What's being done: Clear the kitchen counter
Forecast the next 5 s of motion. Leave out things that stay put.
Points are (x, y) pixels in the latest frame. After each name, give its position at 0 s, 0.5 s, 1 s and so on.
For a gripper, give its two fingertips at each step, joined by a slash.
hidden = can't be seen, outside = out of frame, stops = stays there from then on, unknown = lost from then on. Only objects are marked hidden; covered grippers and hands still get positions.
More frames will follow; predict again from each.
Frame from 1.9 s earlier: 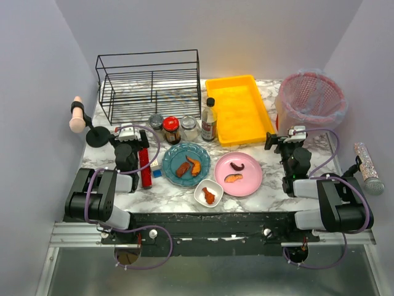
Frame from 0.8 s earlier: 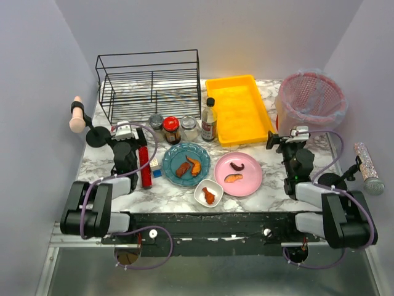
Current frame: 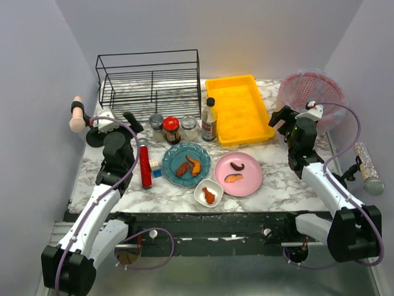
robot's left gripper: (109, 123)/(130, 114) (99, 124)/(120, 112) (103, 125)/(124, 114) (118, 121)/(140, 114) (171, 120)/(191, 123) (194, 120)/(213, 126) (200, 115)/(219, 121) (202, 111)/(220, 117) (201, 113)/(219, 118) (203, 115)/(217, 118) (205, 110)/(219, 115)
robot's right gripper: (274, 113)/(292, 121) (264, 113)/(282, 119) (262, 124)/(278, 131) (245, 124)/(262, 127) (246, 124)/(264, 127) (251, 129)/(270, 134) (253, 130)/(272, 134) (253, 134)/(272, 138) stops

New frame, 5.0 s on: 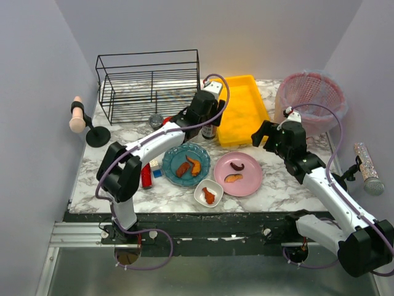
tall glass bottle with black cap: (209, 117) (198, 73) (183, 61) (179, 59) (183, 60) (186, 61) (186, 62) (185, 64) stops
robot's left gripper: (205, 110)/(219, 114) (187, 61)/(205, 66) (155, 44)/(172, 46) (173, 58)/(187, 60) (180, 53)/(194, 56) (181, 52)/(195, 54) (177, 57)/(191, 60) (177, 57)/(191, 60) (176, 56)/(195, 60) (173, 58)/(193, 61) (171, 80)/(190, 83)

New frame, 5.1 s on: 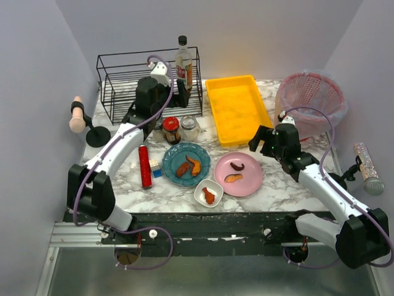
robot's left gripper: (171, 90)/(190, 93) (166, 124)/(185, 125) (164, 119)/(183, 119) (161, 121)/(181, 120) (160, 119)/(179, 118) (158, 118)/(177, 117) (154, 120)/(174, 118) (142, 115)/(162, 109) (142, 125)/(161, 118) (144, 124)/(161, 117) (147, 123)/(159, 118)

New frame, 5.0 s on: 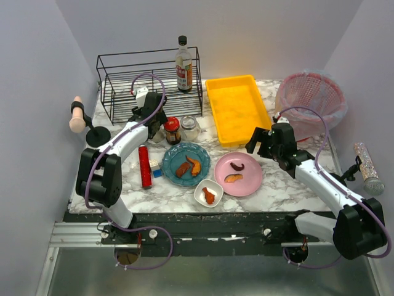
spice shaker with grey lid: (156, 128) (154, 128) (158, 106) (162, 79) (159, 78) (163, 79) stops
robot's left gripper: (147, 123)/(159, 118) (145, 124)/(158, 120) (148, 98)/(163, 95) (152, 67)/(167, 66) (152, 69)/(166, 68) (155, 71)/(168, 69) (152, 68)/(171, 66) (149, 73)/(168, 70) (151, 107)/(169, 103) (160, 120)/(178, 118) (164, 122)/(183, 121)

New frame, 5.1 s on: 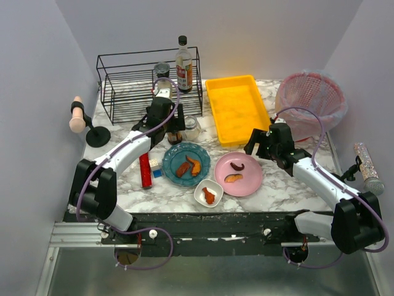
sauce jar with red lid: (174, 130) (173, 130) (167, 119) (157, 94) (141, 82) (145, 79) stops
robot's left gripper: (163, 123)/(182, 122) (165, 124)/(180, 124) (162, 123)/(177, 123) (145, 89)/(162, 88) (131, 76)/(148, 74) (134, 72)/(150, 70) (134, 72)/(149, 71) (134, 72)/(149, 70) (131, 68)/(150, 66) (123, 60)/(145, 57) (149, 103)/(171, 100)

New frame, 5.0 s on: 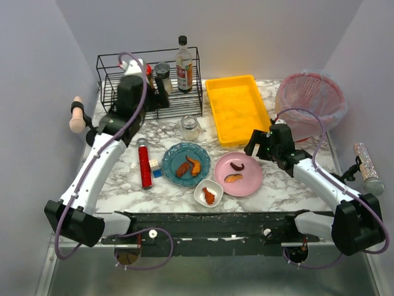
robot's left gripper: (145, 97)/(166, 94) (171, 122)/(189, 114) (185, 119)/(203, 110) (180, 126)/(197, 118) (181, 128)/(198, 121) (181, 131)/(198, 124) (181, 134)/(197, 127) (179, 135)/(194, 128) (169, 138)/(185, 133) (153, 134)/(170, 130) (139, 99)/(160, 100)

